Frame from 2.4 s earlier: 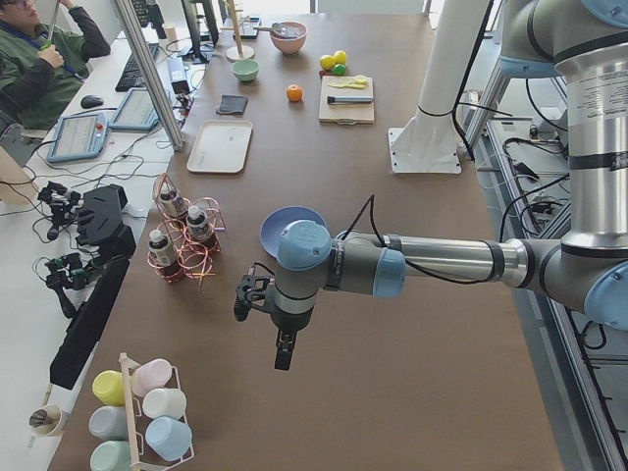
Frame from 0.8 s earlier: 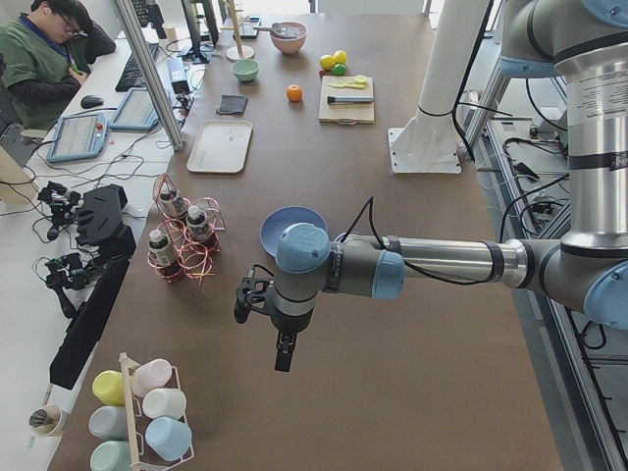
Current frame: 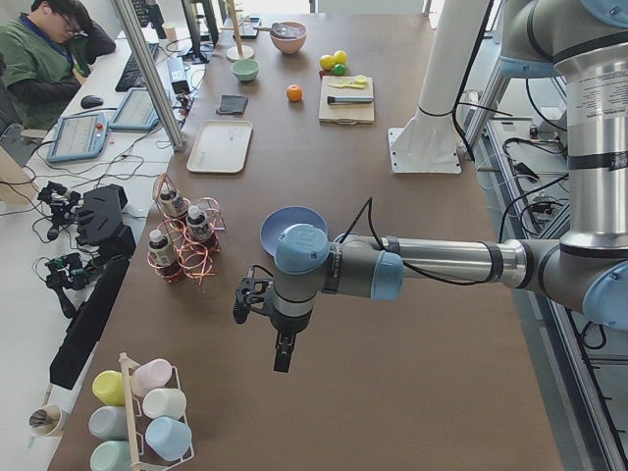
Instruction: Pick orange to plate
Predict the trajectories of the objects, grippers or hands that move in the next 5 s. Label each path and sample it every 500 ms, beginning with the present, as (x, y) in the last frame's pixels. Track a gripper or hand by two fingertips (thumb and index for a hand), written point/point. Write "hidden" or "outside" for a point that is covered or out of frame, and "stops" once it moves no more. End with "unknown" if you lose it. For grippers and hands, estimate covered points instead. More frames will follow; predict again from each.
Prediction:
blue plate: (293, 233) (293, 233) (293, 233) (293, 233) (293, 233) (293, 233) (293, 233) (296, 230) (298, 228) (296, 221) (285, 184)
hand on the right: (78, 29)/(75, 24) (78, 29)/(75, 24) (78, 29)/(75, 24) (73, 26)/(69, 20) (63, 19)/(59, 14) stops
robot's left gripper: (281, 367)/(287, 330) (279, 366)/(286, 329) (279, 364)/(286, 327) (272, 350)/(283, 315) (246, 315)/(265, 287) (249, 283)/(267, 257) (266, 272)/(278, 246) (278, 270)/(289, 247) (282, 263)/(289, 249) (282, 250)/(282, 249) (263, 215)/(263, 214)

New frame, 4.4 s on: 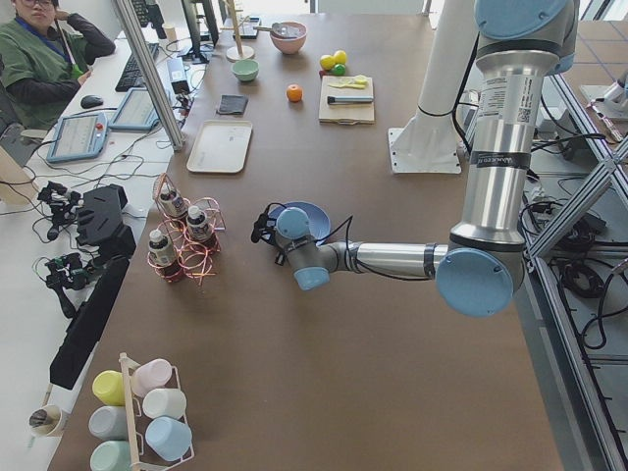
blue plate: (298, 227) (286, 189) (283, 159) (293, 144) (298, 141) (303, 138) (307, 136) (309, 138) stops
robot's left gripper: (283, 253)/(284, 251) (265, 221)/(265, 220) (272, 185)/(272, 183) (289, 162)/(289, 161) (301, 153)/(301, 152) (304, 155)/(304, 154) (303, 156)/(303, 155) (306, 159)/(306, 158) (309, 160)/(309, 158) (308, 165)/(309, 150) (305, 166)/(307, 147)
robot's right gripper: (308, 10)/(309, 3) (304, 11)/(305, 4) (297, 24)/(300, 17) (287, 46)/(290, 38) (282, 69)/(286, 61) (287, 85)/(291, 76) (293, 96)/(296, 86) (294, 98)/(297, 87) (294, 98)/(297, 87) (293, 100)/(296, 89) (291, 102)/(294, 92)

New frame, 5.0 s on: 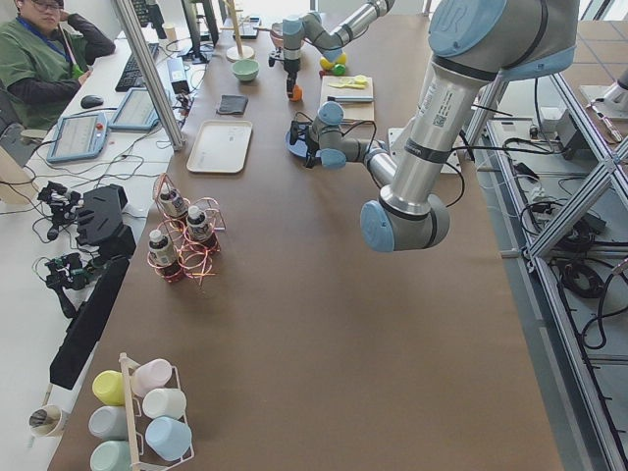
orange fruit: (294, 93) (296, 89) (300, 92) (311, 107) (312, 119) (313, 130) (312, 134) (311, 137) stops
hand on the right: (61, 20)/(58, 15) (60, 11)/(54, 8) (59, 6)/(51, 3) (59, 6)/(50, 3) (58, 6)/(50, 3) (58, 7)/(49, 4) (58, 7)/(49, 4) (58, 7)/(49, 4) (58, 7)/(49, 4) (60, 5)/(53, 2) (62, 4)/(56, 1)
robot's left gripper: (305, 166)/(307, 147) (297, 168)/(300, 148) (276, 176)/(284, 158) (255, 181)/(267, 165) (250, 197)/(262, 180) (245, 206)/(258, 188) (244, 208)/(257, 190) (244, 211)/(257, 193) (248, 224)/(260, 203) (236, 253)/(251, 229) (229, 289)/(248, 263)
robot's right gripper: (291, 102)/(294, 92) (292, 99)/(294, 91) (297, 98)/(299, 91) (306, 116)/(308, 108) (309, 132)/(310, 123) (309, 141)/(310, 131) (308, 144)/(310, 133) (303, 139)/(306, 127) (302, 96)/(305, 85) (309, 62)/(309, 51) (314, 30)/(312, 21)

